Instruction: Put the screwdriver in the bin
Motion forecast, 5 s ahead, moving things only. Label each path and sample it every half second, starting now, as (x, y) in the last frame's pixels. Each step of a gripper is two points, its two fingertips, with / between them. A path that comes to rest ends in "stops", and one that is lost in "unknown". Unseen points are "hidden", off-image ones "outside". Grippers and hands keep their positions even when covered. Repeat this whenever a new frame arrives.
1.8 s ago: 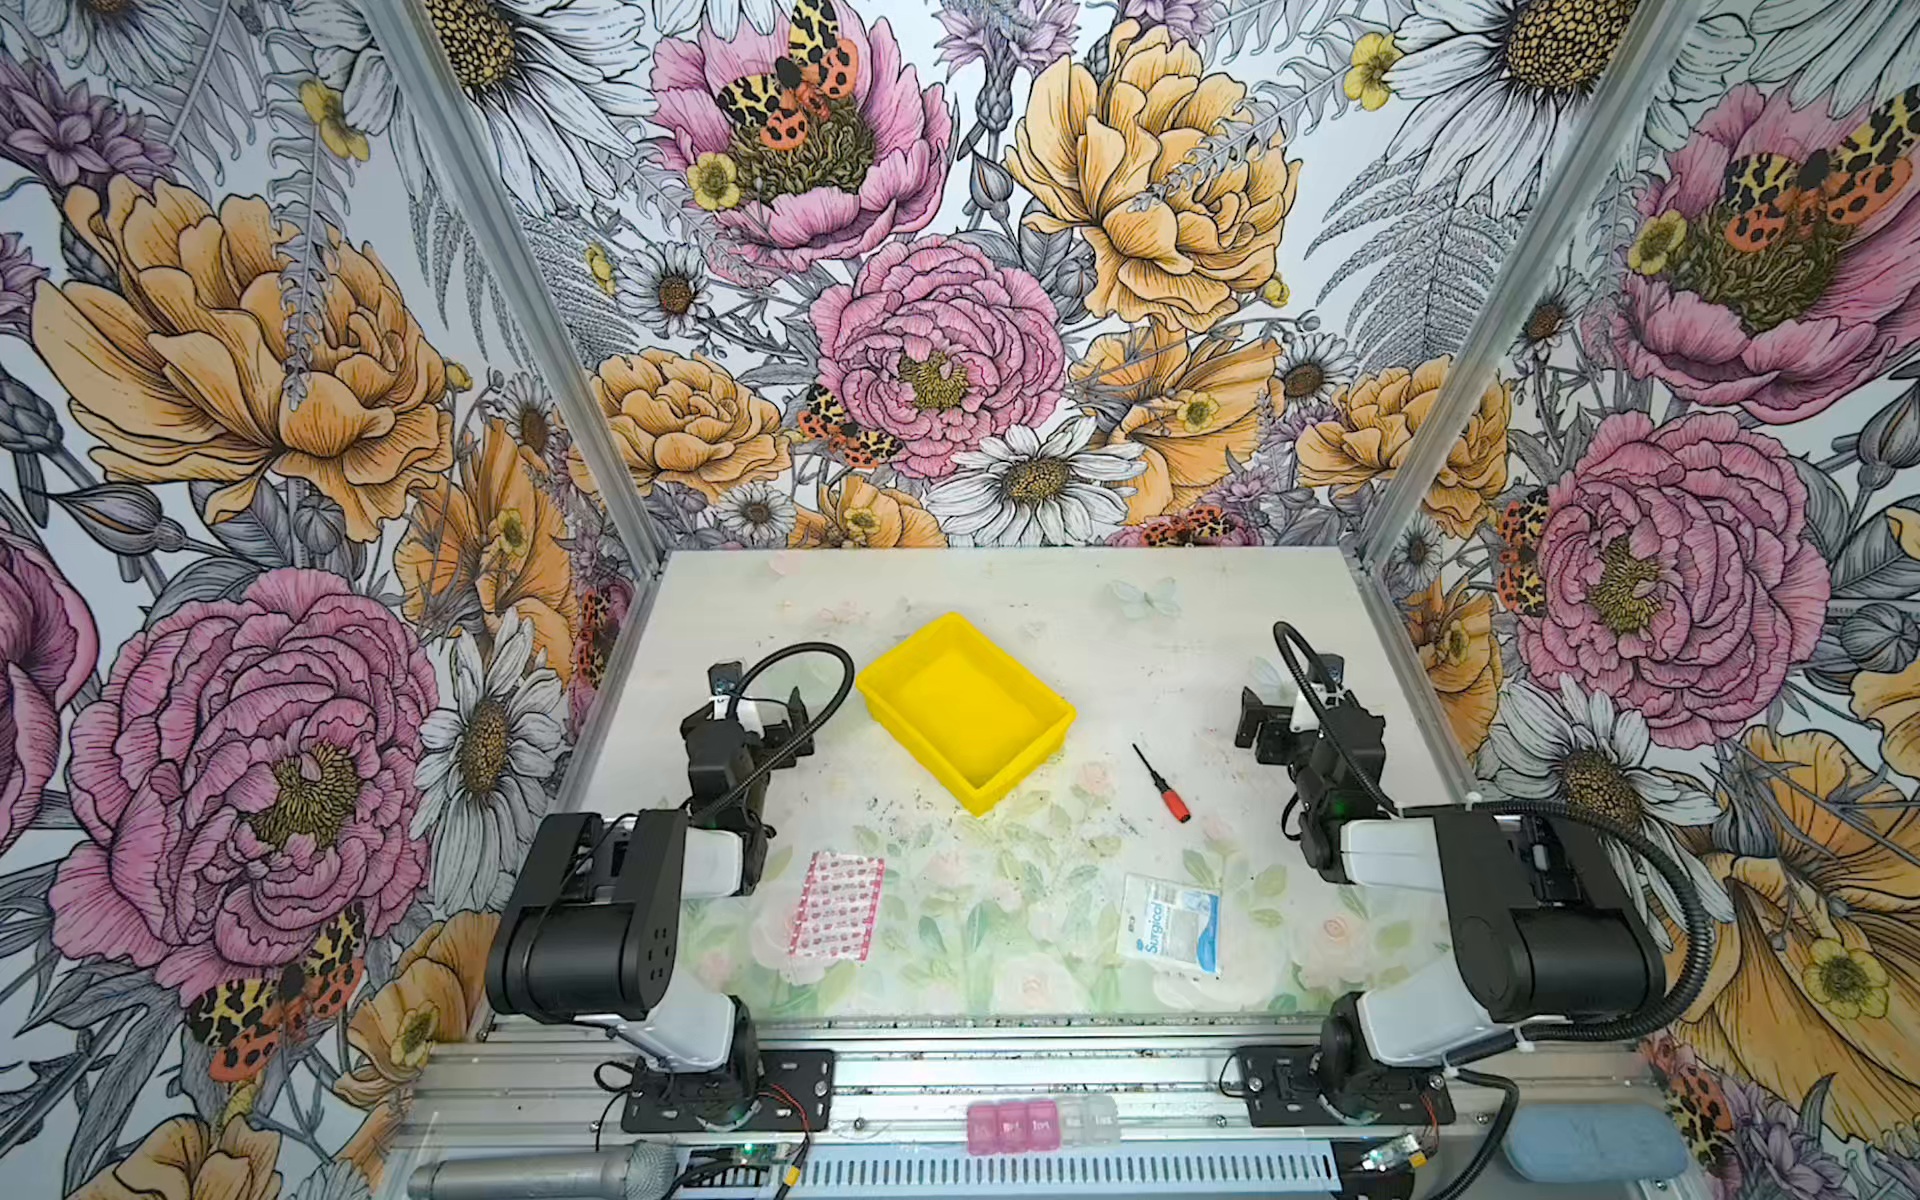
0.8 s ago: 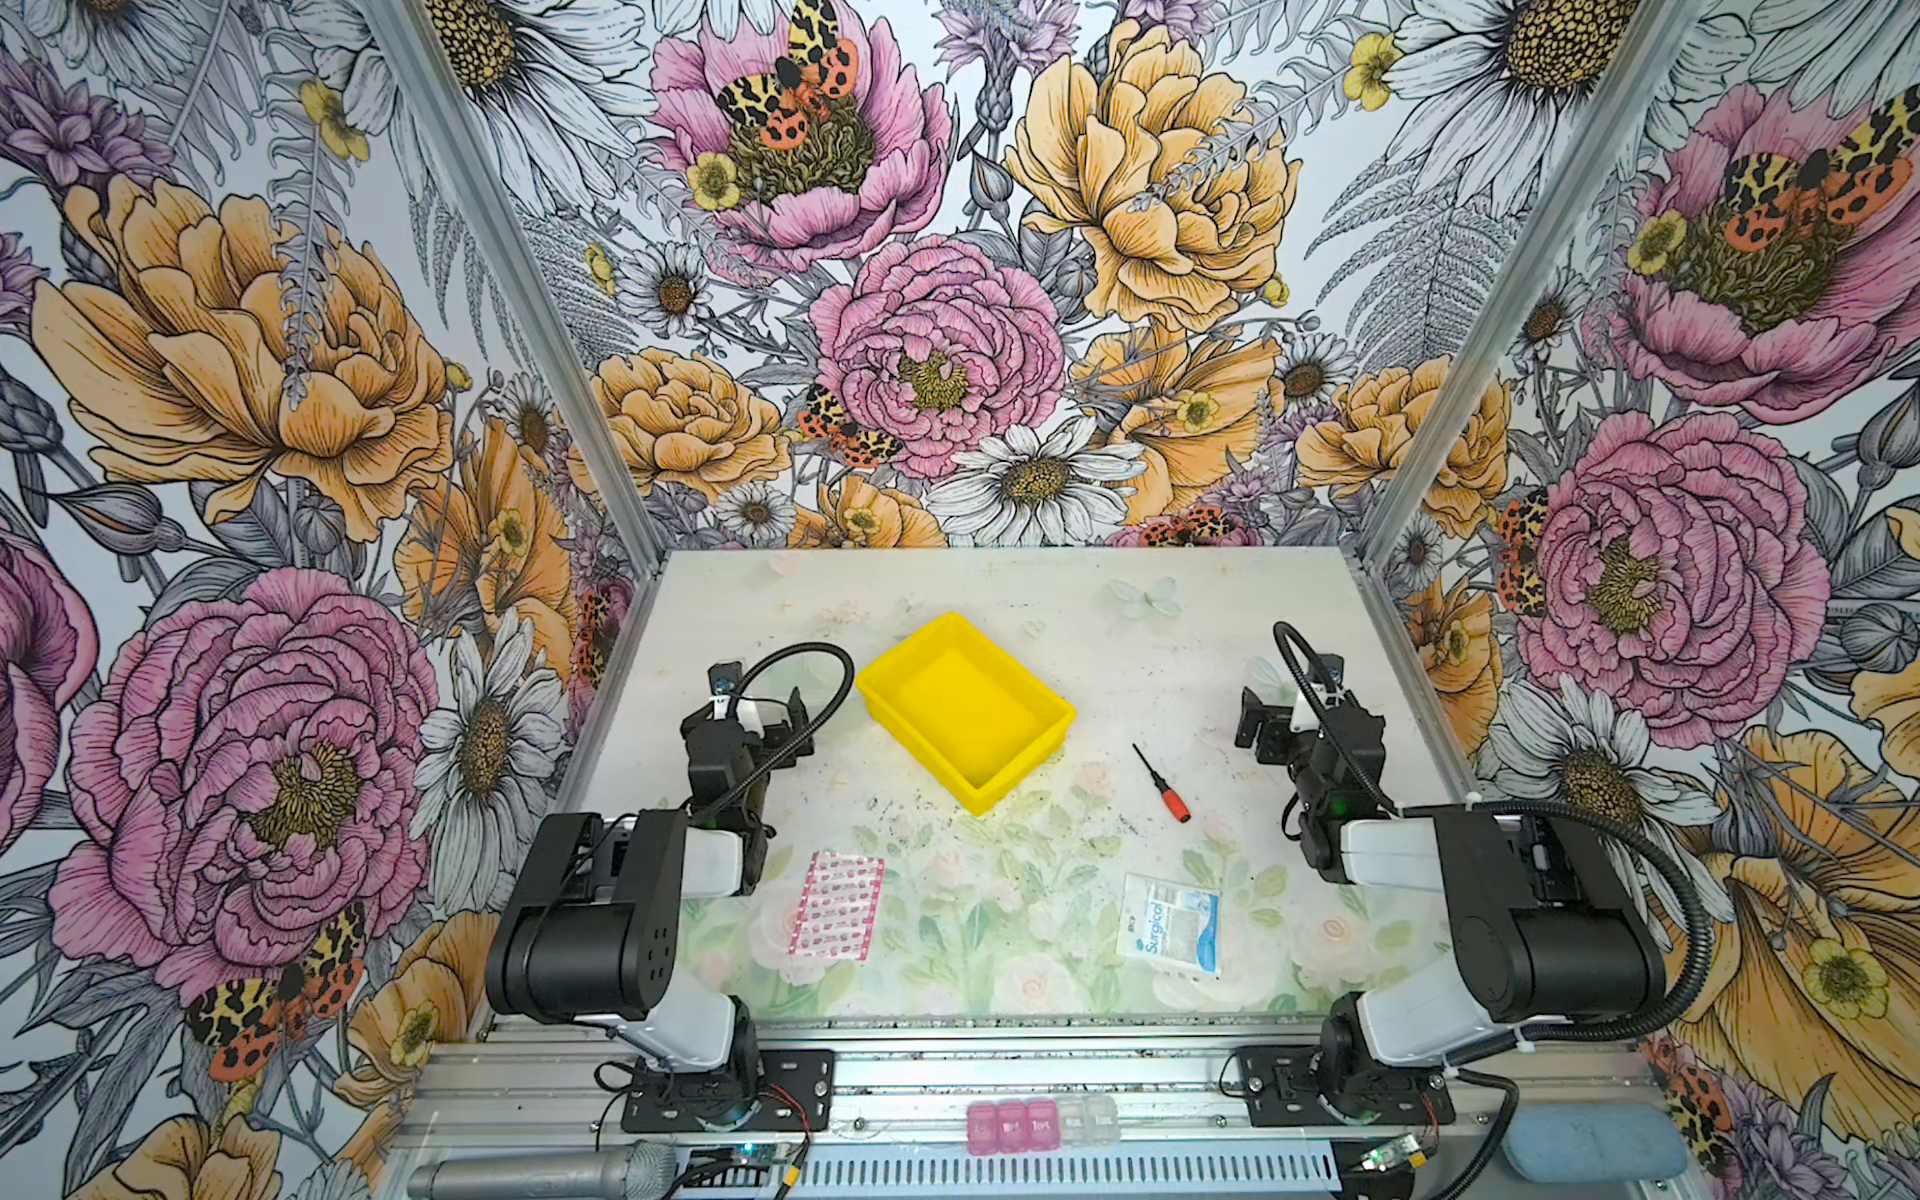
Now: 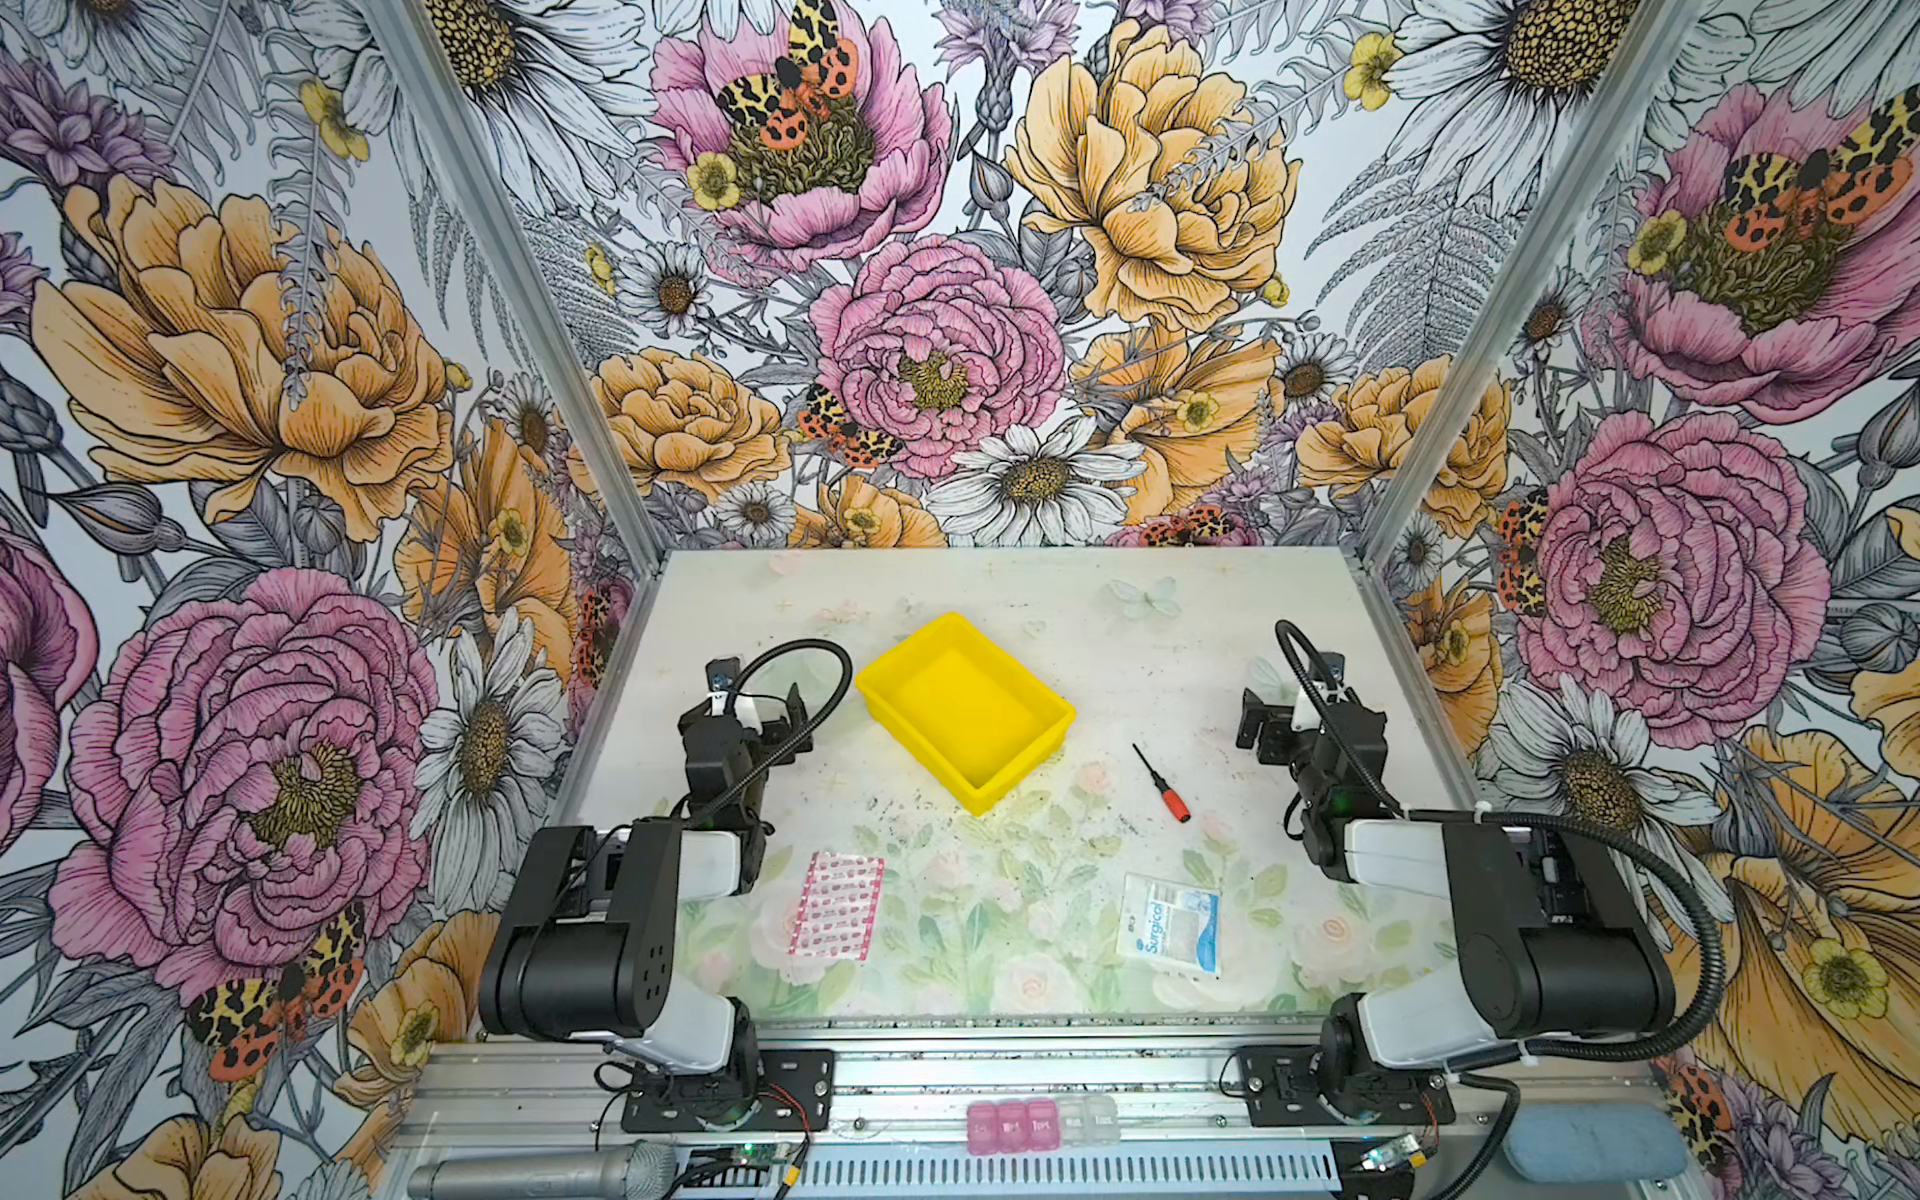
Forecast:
red-handled screwdriver: (1164, 786) (1164, 786) (1164, 786) (1164, 786) (1164, 786) (1164, 786) (1162, 786) (1157, 788) (1141, 760) (1077, 689) (997, 658)
left gripper: (717, 717)/(786, 714) (703, 703)/(772, 703) (706, 698)/(775, 702) (728, 701)/(797, 710) (752, 709)/(821, 721) (750, 713)/(819, 725) (745, 714)/(814, 726) (768, 712)/(835, 728) (813, 720)/(879, 740) stops
right gripper: (1260, 717)/(1329, 717) (1274, 700)/(1340, 709) (1243, 717)/(1309, 720) (1204, 743)/(1270, 739) (1168, 772)/(1231, 761) (1151, 789)/(1205, 775) (1151, 795)/(1182, 785) (1151, 797)/(1169, 791) (1134, 771)/(1153, 765) (1071, 701)/(1089, 695) (991, 670)/(1009, 664)

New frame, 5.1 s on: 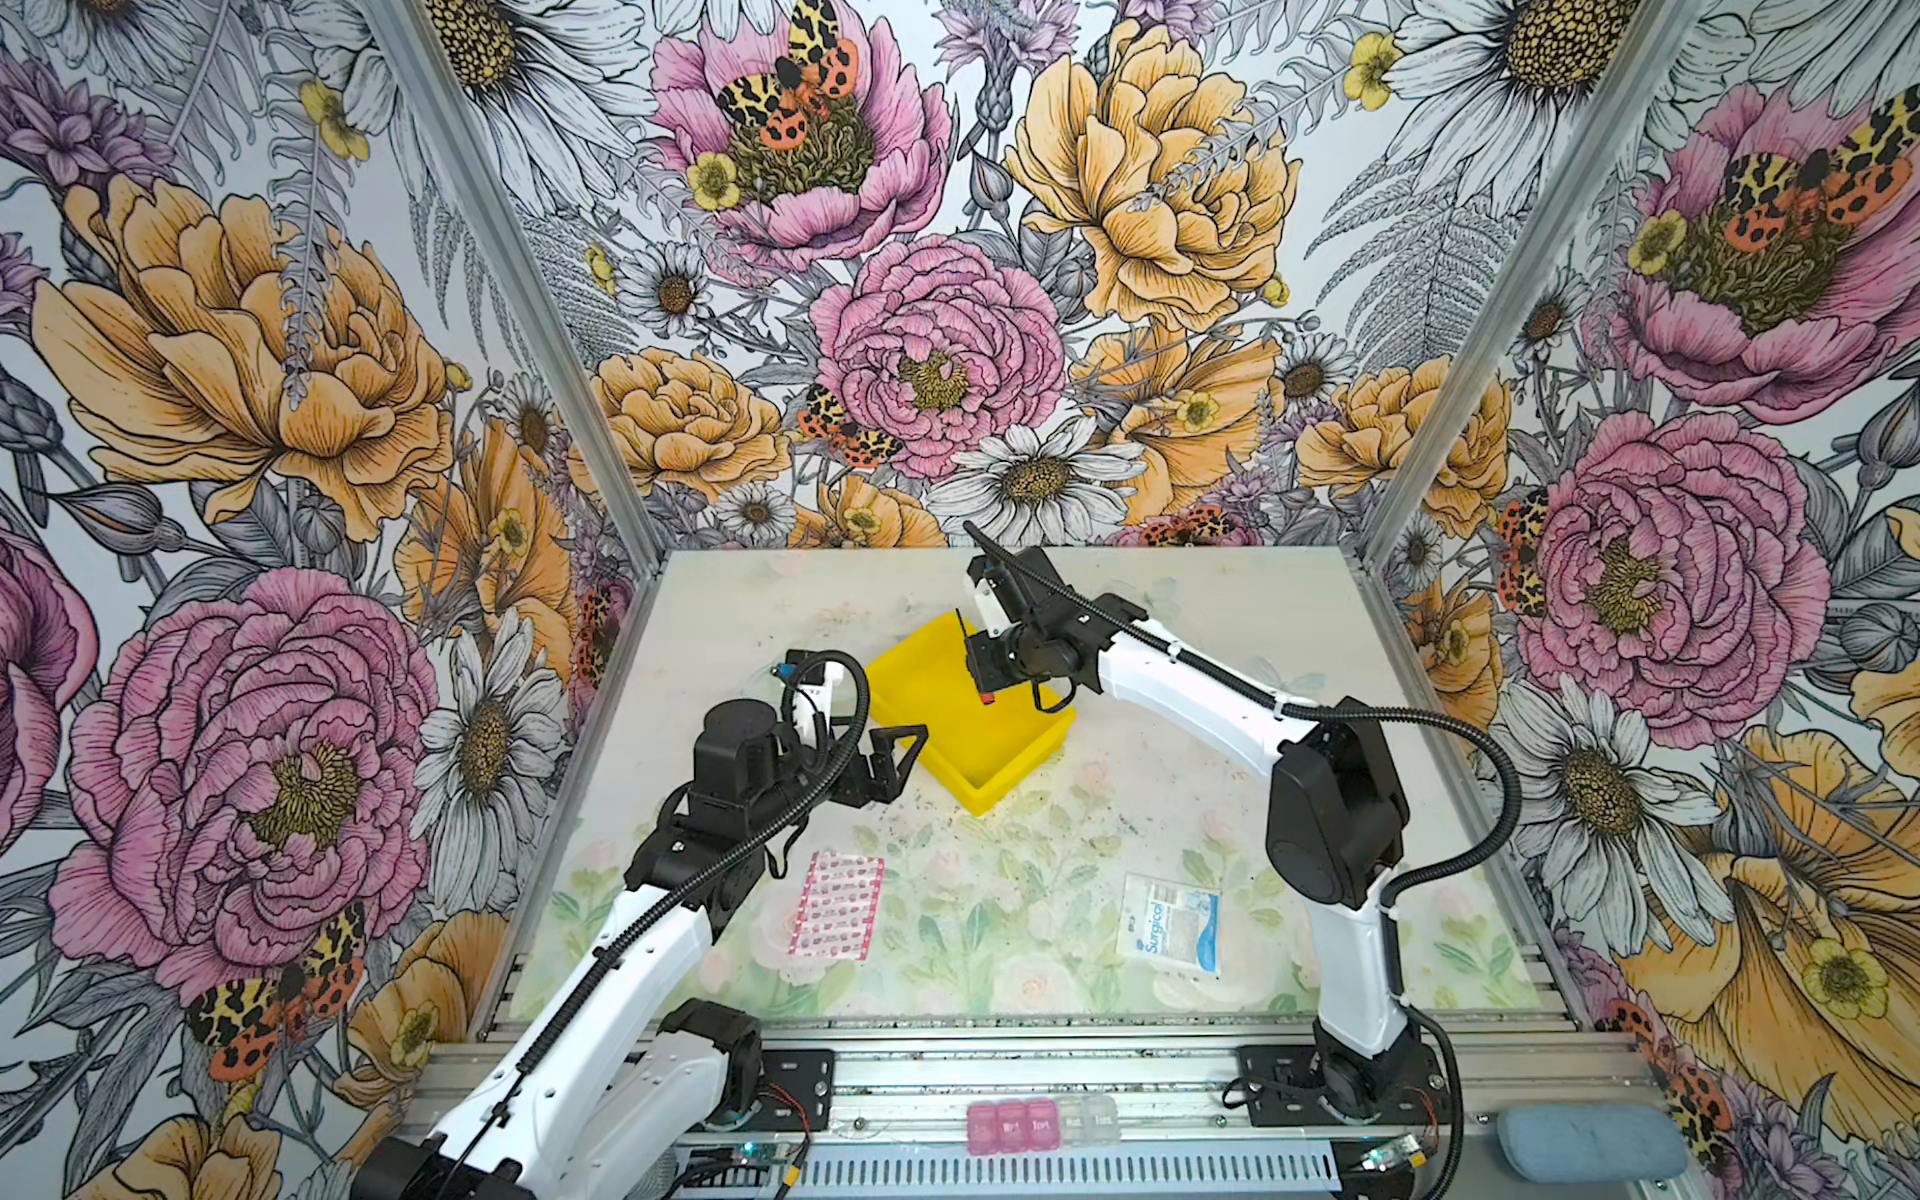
red-handled screwdriver: (978, 660) (960, 678) (963, 699) (969, 714) (971, 717) stops
left gripper: (810, 723)/(876, 744) (804, 723)/(870, 741) (801, 726)/(867, 744) (801, 726)/(867, 744) (798, 726)/(864, 742) (789, 726)/(855, 740) (757, 732)/(826, 741) (719, 758)/(788, 761) (714, 801)/(786, 801) (707, 778)/(779, 778) (708, 753)/(780, 753)
right gripper: (972, 672)/(990, 666) (954, 690)/(972, 684) (957, 708)/(975, 702) (963, 723)/(981, 717) (960, 725)/(991, 717) (959, 716)/(1006, 706) (1005, 701)/(1068, 690) (1146, 755)/(1216, 751) (1269, 819)/(1344, 819) (1264, 795)/(1337, 795) (1257, 764)/(1328, 764)

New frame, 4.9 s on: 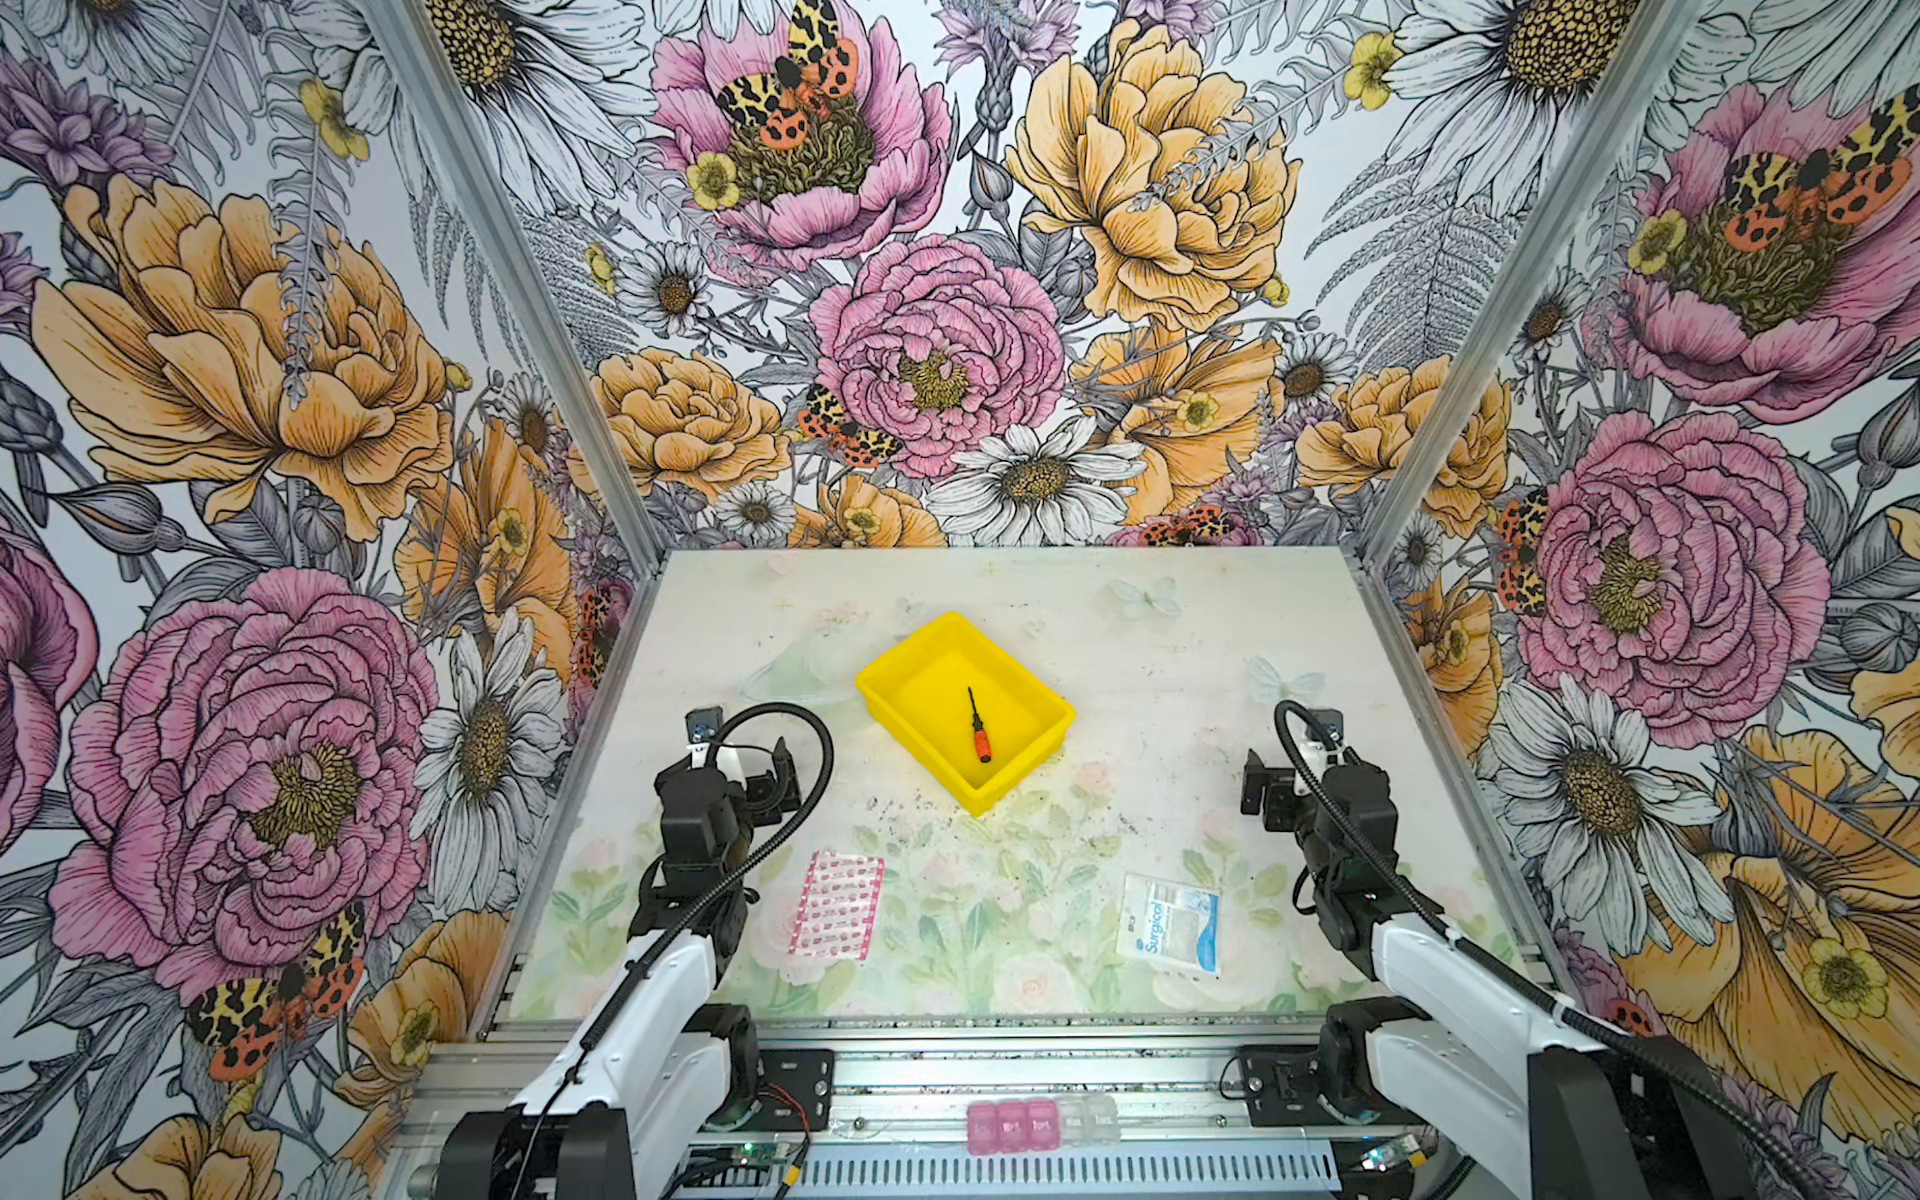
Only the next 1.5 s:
left gripper: (702, 762)/(774, 762) (726, 729)/(795, 729) stops
right gripper: (1260, 777)/(1332, 777) (1248, 729)/(1317, 729) stops

